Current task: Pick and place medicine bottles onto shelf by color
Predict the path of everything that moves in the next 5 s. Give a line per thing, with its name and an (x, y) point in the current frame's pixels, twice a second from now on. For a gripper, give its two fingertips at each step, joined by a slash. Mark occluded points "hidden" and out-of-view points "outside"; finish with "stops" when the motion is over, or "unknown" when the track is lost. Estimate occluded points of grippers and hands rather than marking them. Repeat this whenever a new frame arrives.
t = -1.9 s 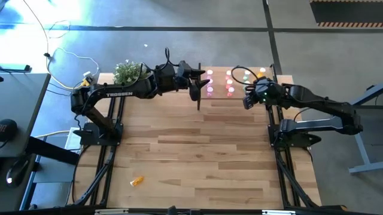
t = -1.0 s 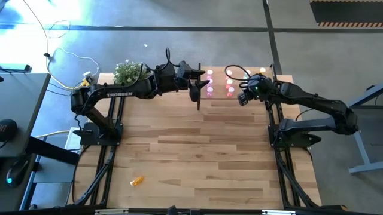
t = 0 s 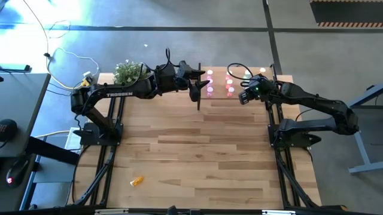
robot's left gripper: (205, 72)/(210, 81) (205, 72)/(210, 81) (205, 73)/(210, 81) (205, 74)/(209, 83) (190, 95)/(193, 103) (164, 130)/(167, 139) (145, 157)/(148, 166) (131, 171)/(136, 179) (135, 171)/(139, 180) (138, 174)/(142, 183) (139, 174)/(143, 183)
robot's right gripper: (245, 90)/(249, 89) (245, 91)/(249, 90) (244, 91)/(250, 89) (246, 86)/(253, 85) (247, 80)/(253, 77) (247, 81)/(253, 78) (247, 81)/(253, 78) (245, 83)/(251, 80) stops

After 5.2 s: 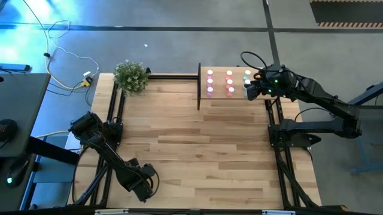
orange bottle with white cap: hidden hidden hidden hidden (202, 157) (208, 140) (212, 126) (213, 121) stops
robot's left gripper: (139, 176)/(142, 183) (141, 180)/(142, 183) (152, 186)/(153, 189) (185, 180)/(186, 182) (206, 156)/(208, 155) (210, 141)/(212, 138) (214, 125)/(215, 121) (215, 119)/(216, 115) stops
robot's right gripper: (245, 85)/(250, 83) (245, 85)/(250, 83) (241, 92)/(246, 89) (240, 100)/(242, 96) (240, 108)/(240, 102) (237, 113)/(235, 105) (230, 119)/(226, 108) (218, 132)/(212, 122) (212, 128)/(208, 119) stops

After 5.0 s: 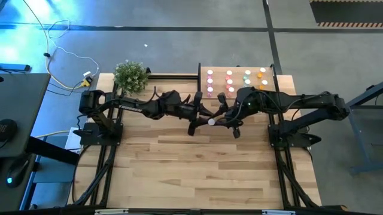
orange bottle with white cap: (212, 121) (212, 121) (214, 120) (218, 117) (228, 103) (244, 84) (252, 79) (253, 82) (255, 85) (245, 88) (231, 94)
robot's left gripper: (215, 122)/(216, 117) (215, 122)/(217, 117) (216, 121)/(217, 116) (215, 119)/(216, 115) (215, 111)/(215, 108) (213, 98)/(213, 96) (210, 92)/(209, 91) (206, 92)/(205, 92) (207, 91)/(205, 92) (212, 97)/(210, 100) (218, 102)/(216, 106)
robot's right gripper: (211, 125)/(209, 121) (211, 125)/(209, 120) (213, 123)/(211, 119) (216, 121)/(214, 116) (224, 109)/(224, 104) (239, 83)/(241, 80) (253, 75)/(257, 74) (261, 80)/(264, 80) (257, 83)/(260, 82) (241, 86)/(243, 84) (228, 91)/(229, 89)

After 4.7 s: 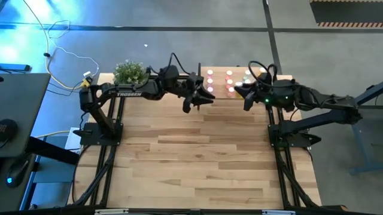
orange bottle with white cap: (239, 90) (226, 97) (223, 98) (220, 98) (217, 99) stops
robot's left gripper: (215, 98)/(213, 101) (219, 102)/(217, 108) (221, 101)/(220, 109) (221, 100)/(220, 107) (221, 101)/(221, 106) stops
robot's right gripper: (236, 87)/(238, 85) (223, 96)/(224, 93) (219, 97)/(220, 94) (215, 98)/(216, 95) (213, 99)/(214, 97) (213, 100)/(214, 97) (215, 102)/(217, 97) (225, 95)/(226, 90) (220, 91)/(220, 87) (215, 93)/(216, 89) (214, 96)/(216, 92)

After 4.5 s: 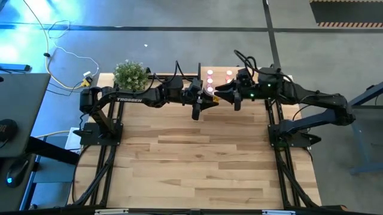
orange bottle with white cap: (216, 97) (216, 96) (216, 95) (215, 95) (215, 97) (214, 103) (214, 105) (213, 107) (213, 107) (213, 107) (216, 106)
robot's left gripper: (219, 101)/(219, 104) (219, 100)/(219, 104) (219, 99)/(219, 102) (219, 98)/(219, 102) (219, 101)/(219, 104) (218, 106)/(218, 109) (216, 109)/(215, 113) stops
robot's right gripper: (215, 93)/(216, 89) (214, 96)/(216, 92) (213, 96)/(215, 93) (217, 92)/(218, 89) (219, 94)/(220, 89) (218, 99)/(218, 93) (215, 105)/(216, 99) (213, 108)/(214, 102) stops

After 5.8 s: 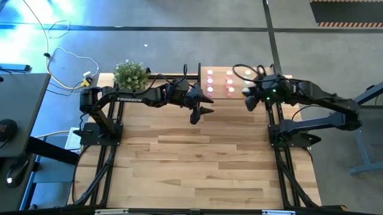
orange bottle with white cap: (244, 93) (261, 92) (267, 93) hidden hidden hidden hidden hidden hidden hidden hidden
robot's right gripper: (241, 93)/(244, 90) (260, 90)/(264, 89) (265, 91)/(269, 90) (265, 90)/(270, 91) (262, 90)/(267, 91) stops

